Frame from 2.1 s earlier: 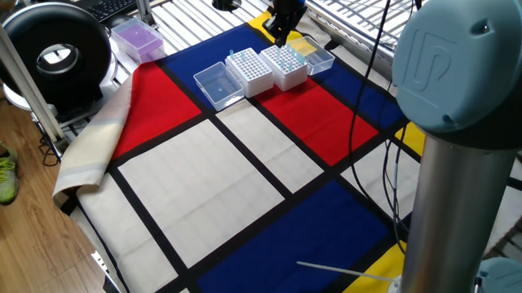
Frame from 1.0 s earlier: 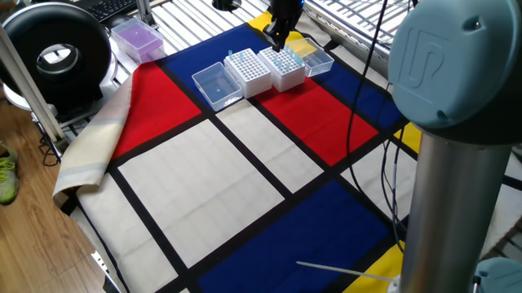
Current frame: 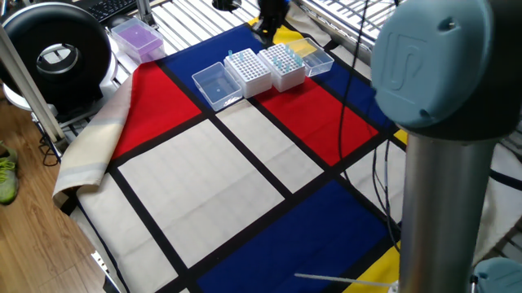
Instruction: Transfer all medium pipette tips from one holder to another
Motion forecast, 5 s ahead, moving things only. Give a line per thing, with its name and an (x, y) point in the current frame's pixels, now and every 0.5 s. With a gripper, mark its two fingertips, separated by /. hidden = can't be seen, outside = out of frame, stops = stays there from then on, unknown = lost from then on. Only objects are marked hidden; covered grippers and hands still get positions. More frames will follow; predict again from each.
gripper: (261, 49)/(266, 45) (244, 50)/(250, 44) (237, 51)/(243, 46) (234, 54)/(241, 48) (234, 58)/(241, 52) (236, 60)/(242, 54) (237, 60)/(241, 57) (239, 59)/(241, 57) (240, 56)/(240, 56) (243, 48)/(244, 48) (250, 39)/(251, 39)

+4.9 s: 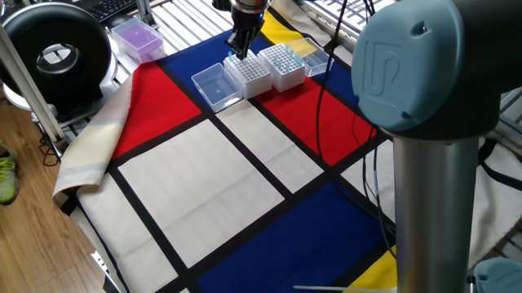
blue pipette tip: (242, 62) (251, 48) (253, 45) (268, 43) (275, 43) (276, 45) (276, 47) (275, 48) (275, 49) (275, 52) (275, 54)
gripper: (240, 54)/(240, 54) (246, 46)/(246, 45) (251, 36)/(252, 36) (260, 28)/(260, 28) (271, 29)/(272, 29) (274, 34)/(274, 33) (274, 37)/(274, 36) (274, 39)/(274, 39) (275, 40)/(275, 40) (274, 42)/(274, 41) (274, 48)/(278, 44)

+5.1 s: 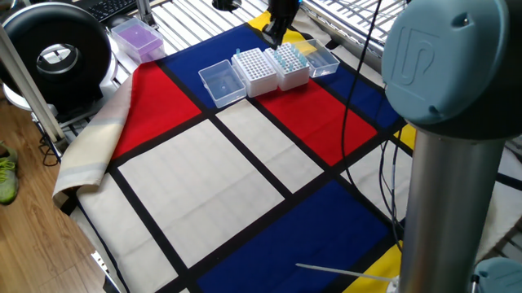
blue pipette tip: (238, 55) (238, 55) (238, 55) (238, 55) (238, 55) (238, 55) (239, 55) (240, 55) (241, 55) (243, 49) (245, 42)
gripper: (272, 50)/(277, 45) (257, 50)/(262, 45) (241, 51)/(247, 46) (232, 52)/(238, 47) (231, 52)/(237, 47) (232, 53)/(238, 48) (233, 55)/(238, 51) (234, 56)/(239, 52) (236, 56)/(239, 54) (240, 51)/(241, 51) (242, 43)/(242, 43)

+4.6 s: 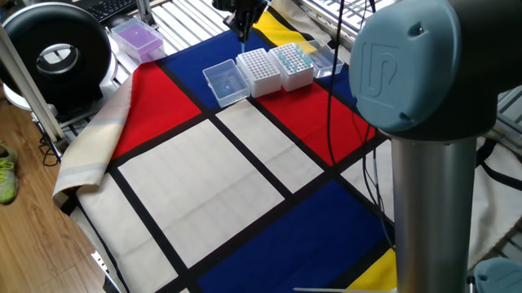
blue pipette tip: (243, 48) (245, 41) (253, 36) (263, 33) (263, 33) (268, 34) (288, 35) (291, 41) (295, 47) stops
gripper: (242, 42)/(242, 42) (243, 34)/(243, 33) (256, 26)/(256, 26) (274, 26)/(275, 25) (286, 28)/(286, 28) (293, 32)/(293, 32) (296, 35)/(296, 34) (296, 37)/(297, 37) (295, 43)/(297, 39) stops

